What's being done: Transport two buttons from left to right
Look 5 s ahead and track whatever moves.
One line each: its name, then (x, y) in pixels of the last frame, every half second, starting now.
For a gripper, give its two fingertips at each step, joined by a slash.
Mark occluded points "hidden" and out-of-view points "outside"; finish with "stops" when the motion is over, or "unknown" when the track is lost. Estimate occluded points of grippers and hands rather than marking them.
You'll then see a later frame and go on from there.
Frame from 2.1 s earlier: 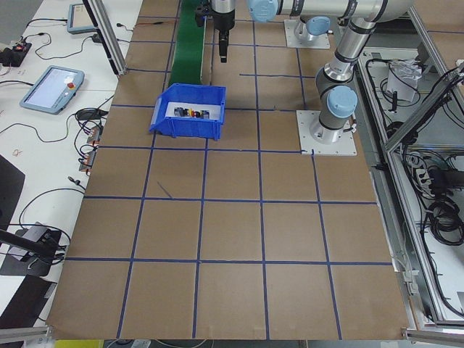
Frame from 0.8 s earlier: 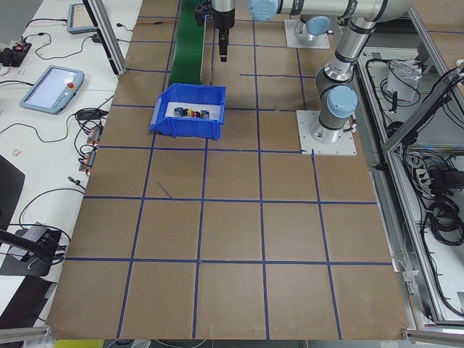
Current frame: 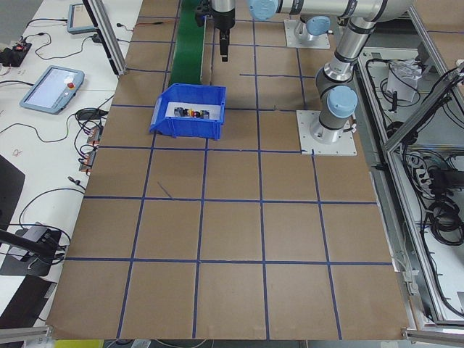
red push button: (202, 114) (202, 114) (202, 114) (202, 114) (201, 114) (201, 113) (199, 109) (196, 95) (193, 71) stops
robot's left gripper: (223, 63)/(224, 48) (201, 89)/(203, 73) (200, 107)/(201, 91) (203, 114)/(204, 98) (202, 119)/(203, 104) (200, 122)/(201, 111) (197, 117)/(197, 112) (195, 100)/(195, 95) (192, 74)/(192, 69) (193, 71)/(193, 66) (190, 78)/(190, 73)

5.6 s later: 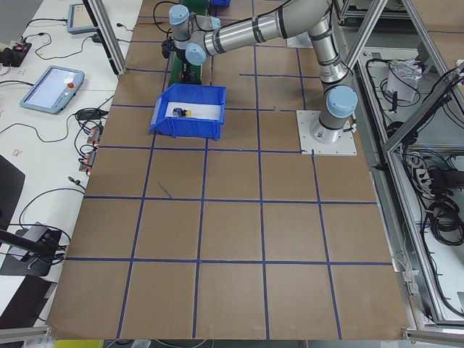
red push button: (188, 75) (188, 74) (188, 72) hidden hidden hidden hidden hidden hidden hidden (189, 57)
yellow push button: (182, 112) (182, 112) (182, 112) (182, 112) (182, 112) (182, 112) (182, 112) (181, 112) (182, 110) (185, 93) (189, 73)
robot's left gripper: (188, 79)/(188, 74) (187, 73)/(188, 59) (178, 77)/(180, 63) (173, 98)/(176, 83) (176, 112)/(179, 97) (182, 118)/(183, 103) (178, 122)/(179, 107) (177, 123)/(178, 110) (179, 116)/(179, 110) (183, 107)/(183, 101) (185, 83)/(185, 78)

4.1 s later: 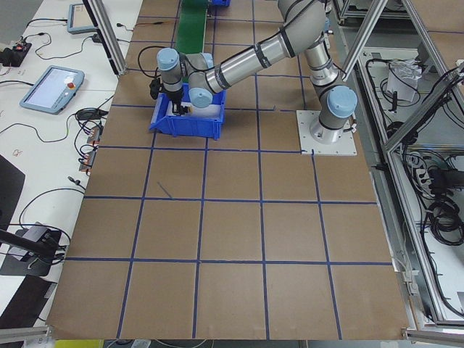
red push button: hidden hidden (189, 57) hidden hidden hidden hidden hidden hidden hidden (191, 43)
yellow push button: (182, 109) (186, 90) (190, 70) (188, 70) (186, 70) (186, 74) stops
robot's left gripper: (179, 115)/(180, 109) (183, 104)/(184, 99) (184, 79)/(185, 73) (182, 73)/(182, 68) (180, 78)/(180, 73) (180, 81)/(180, 76) (183, 83)/(183, 78) (183, 83)/(183, 78) (183, 84)/(183, 75) (184, 75)/(185, 61) (203, 65)/(202, 50)

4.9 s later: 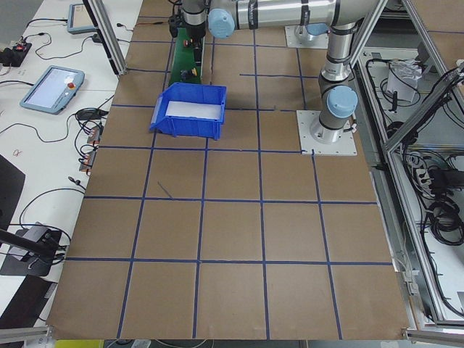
red push button: (191, 43) (191, 42) (191, 40) (191, 39) (192, 37) (192, 35) (192, 34) (192, 32) (193, 27) (194, 18) hidden
yellow push button: (188, 73) (188, 71) (188, 70) (189, 68) (189, 66) (190, 64) (190, 62) (190, 60) (190, 58) stops
robot's left gripper: (198, 66)/(197, 51) (225, 58)/(224, 43) (229, 58)/(229, 43) stops
robot's right gripper: (224, 2)/outside (223, 2)/outside (218, 4)/outside (205, 16)/(205, 6) (198, 24)/(199, 14) (194, 28)/(195, 19) (193, 32)/(195, 24) (192, 35)/(195, 27) (195, 34)/(196, 30) (196, 21)/(197, 18) outside

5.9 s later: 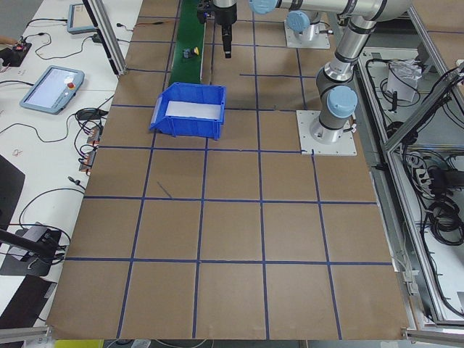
yellow push button: (191, 52) (191, 50) (191, 49) (191, 47) (191, 46) (192, 44) (192, 42) (192, 41) (192, 39) stops
robot's right gripper: outside outside outside outside outside outside outside outside outside (193, 4)/outside (190, 20)/(193, 10)

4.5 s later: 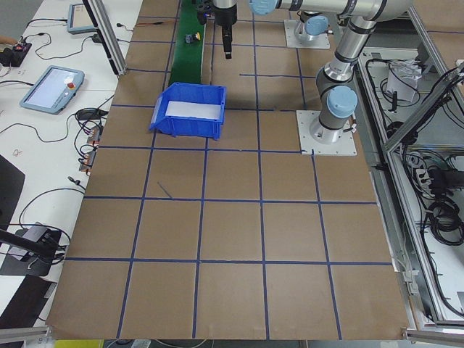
yellow push button: (192, 38) (192, 36) (193, 35) (193, 31) (194, 21) (195, 11) hidden hidden hidden hidden hidden
robot's right gripper: (194, 4)/outside (190, 20)/(193, 10) (190, 32)/(193, 23) (191, 36)/(194, 28) (193, 38)/(195, 33) (194, 24)/(195, 21) outside outside outside outside outside

